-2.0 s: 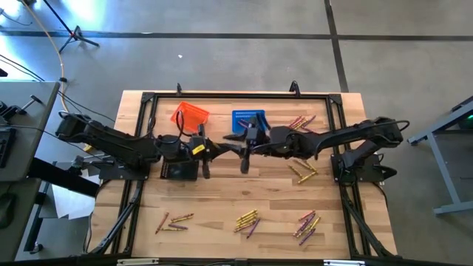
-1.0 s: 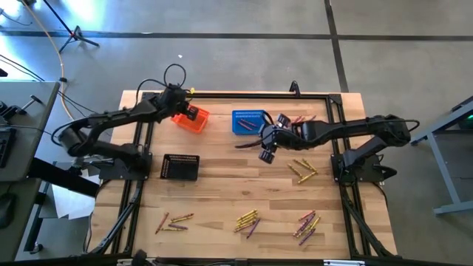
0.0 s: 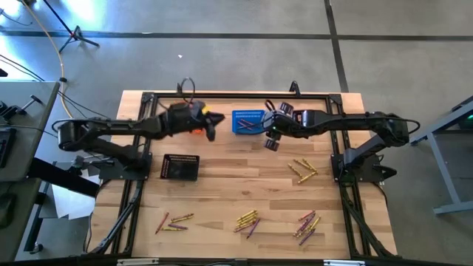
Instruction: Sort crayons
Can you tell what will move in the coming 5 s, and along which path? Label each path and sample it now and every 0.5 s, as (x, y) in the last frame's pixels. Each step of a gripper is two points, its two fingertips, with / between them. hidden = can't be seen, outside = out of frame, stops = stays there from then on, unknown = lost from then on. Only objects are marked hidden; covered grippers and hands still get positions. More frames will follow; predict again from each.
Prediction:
yellow crayon: (296, 171) (296, 171) (296, 171) (296, 171) (296, 171) (296, 171) hidden hidden hidden (246, 134) hidden
robot's left gripper: (225, 116)/(226, 118) (230, 123)/(231, 124) (233, 144)/(233, 146) (234, 143)/(235, 145) (234, 144)/(235, 146) (234, 143)/(235, 146) (234, 147)/(235, 149) (238, 137)/(239, 139) (247, 138)/(248, 144) (249, 136)/(252, 145) (249, 137)/(251, 141)
robot's right gripper: (267, 127)/(270, 122) (274, 127)/(277, 122) (292, 158)/(295, 153) (292, 168)/(296, 164) (292, 169)/(295, 165) (292, 169)/(292, 169) (273, 163)/(273, 163) (258, 137)/(258, 137) (253, 134)/(253, 134) (243, 137)/(243, 137) (237, 139)/(237, 138)

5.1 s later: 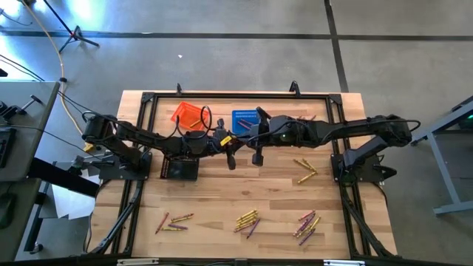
robot's left gripper: (250, 137)/(250, 139) (249, 137)/(249, 138) (208, 117)/(208, 117) (192, 111)/(193, 111) (199, 114)/(203, 116) (237, 142)/(238, 146) (240, 147)/(241, 151) stops
robot's right gripper: (237, 139)/(237, 138) (249, 137)/(250, 130) (273, 149)/(274, 142) (272, 151)/(273, 144) (287, 151)/(290, 145) (303, 164)/(306, 158) (310, 179)/(310, 173) (306, 182)/(305, 176) (301, 182)/(300, 176) (302, 184)/(301, 178) (300, 183)/(300, 182)

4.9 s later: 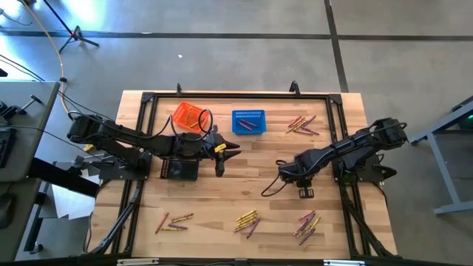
robot's left gripper: (240, 147)/(241, 151) (240, 147)/(241, 151) (238, 146)/(239, 150) (244, 142)/(246, 147) (247, 144)/(248, 149) (247, 145)/(248, 151) (247, 144)/(249, 152) (247, 144)/(247, 144) (229, 125)/(229, 125) (196, 108)/(197, 109) (198, 111)/(201, 113)
robot's right gripper: (300, 183)/(300, 181) (284, 180)/(284, 180) (264, 165)/(264, 165) (250, 145)/(250, 145) (249, 144)/(249, 144) (248, 143)/(248, 143) (239, 146)/(239, 146) (239, 146)/(239, 144) (259, 148)/(260, 138) (277, 157)/(280, 150) (286, 159)/(289, 152)

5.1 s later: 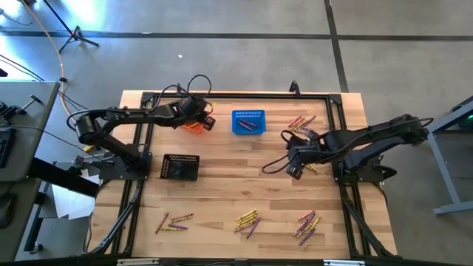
yellow crayon: (302, 164) (302, 164) (302, 164) (302, 164) (302, 164) (293, 151) (282, 135) (271, 118) (251, 133) (251, 140) (244, 143)
robot's left gripper: (205, 111)/(208, 113) (245, 139)/(245, 143) (247, 143)/(247, 147) (247, 142)/(247, 146) (247, 142)/(247, 146) (247, 142)/(247, 146) (247, 144)/(247, 148) (247, 143)/(247, 147) (251, 153)/(251, 160) (253, 140)/(254, 149) (253, 143)/(254, 152)
robot's right gripper: (291, 158)/(295, 151) (302, 164)/(306, 159) (297, 163)/(301, 158) (294, 162)/(299, 158) (295, 165)/(300, 160) (295, 166)/(296, 165) (277, 156)/(277, 156) (270, 119)/(270, 119) (254, 134)/(254, 134) (253, 140)/(253, 140) (246, 143)/(246, 143)

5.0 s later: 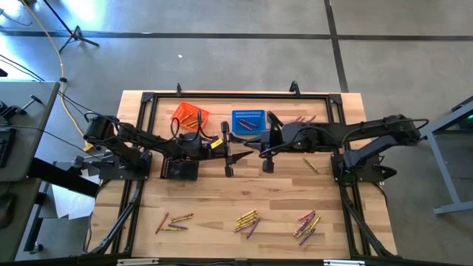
yellow crayon: (244, 143) hidden hidden hidden hidden hidden (191, 121) stops
robot's left gripper: (253, 143)/(254, 152) (254, 142)/(254, 142) (247, 128)/(247, 129) (191, 111)/(191, 111) (190, 115)/(192, 116) (222, 123)/(223, 125) (243, 145)/(243, 149) (244, 140)/(245, 144) stops
robot's right gripper: (246, 143)/(246, 143) (244, 142)/(244, 141) (255, 148)/(257, 139) (280, 153)/(283, 145) (281, 157)/(283, 150) (295, 141)/(299, 134) (293, 140)/(297, 134) (294, 139)/(298, 134) (298, 135)/(303, 131) (297, 138)/(300, 134) (292, 132)/(296, 128)

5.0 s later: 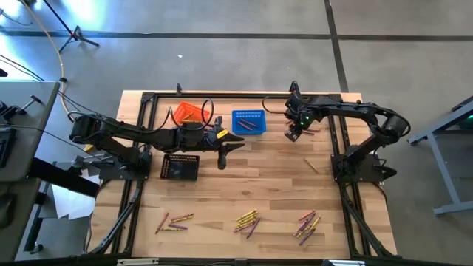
red crayon: (305, 132) (306, 134) (307, 136) (306, 139) (306, 140) hidden hidden hidden (253, 120) (249, 125) (248, 126)
robot's right gripper: (292, 132)/(296, 128) (297, 134)/(301, 130) (297, 137)/(300, 133) (300, 139)/(301, 138) (305, 143)/(307, 141) (303, 142)/(304, 142) (290, 126)/(290, 126) (259, 117)/(259, 117) (250, 114)/(250, 114) (257, 123)/(259, 120) (294, 151)/(296, 147)

